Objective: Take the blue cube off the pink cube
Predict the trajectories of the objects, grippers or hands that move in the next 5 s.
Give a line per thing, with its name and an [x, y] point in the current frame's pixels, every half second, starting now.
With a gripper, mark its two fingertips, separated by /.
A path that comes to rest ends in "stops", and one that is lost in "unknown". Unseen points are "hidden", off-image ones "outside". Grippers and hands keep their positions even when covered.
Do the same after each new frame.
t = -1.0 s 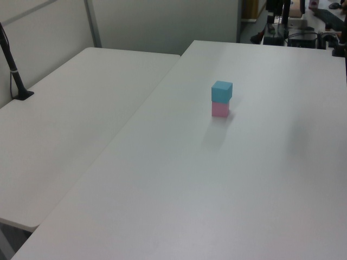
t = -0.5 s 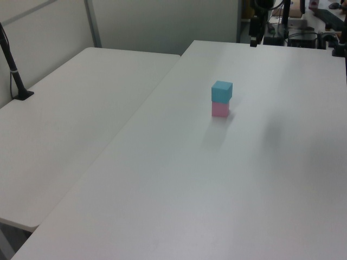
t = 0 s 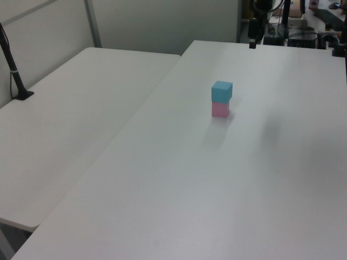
blue cube: [222, 92] [222, 92] [222, 92] [222, 92] [222, 93] [227, 83] [246, 59] [267, 56] [268, 71] [268, 77] [268, 78]
gripper: [260, 39]/[253, 48] [247, 50]/[241, 60] [238, 67]/[232, 77] [233, 80]/[226, 90] [228, 88]/[221, 98] [231, 81]/[226, 87] [251, 57]/[245, 62] [271, 53]/[269, 58] [271, 68]/[270, 74] [271, 72]/[270, 80] [272, 68]/[270, 78]

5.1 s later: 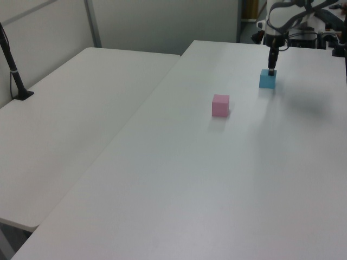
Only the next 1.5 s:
gripper: [273, 67]/[271, 76] [287, 35]/[282, 41] [280, 28]/[266, 33] [271, 25]/[260, 34]

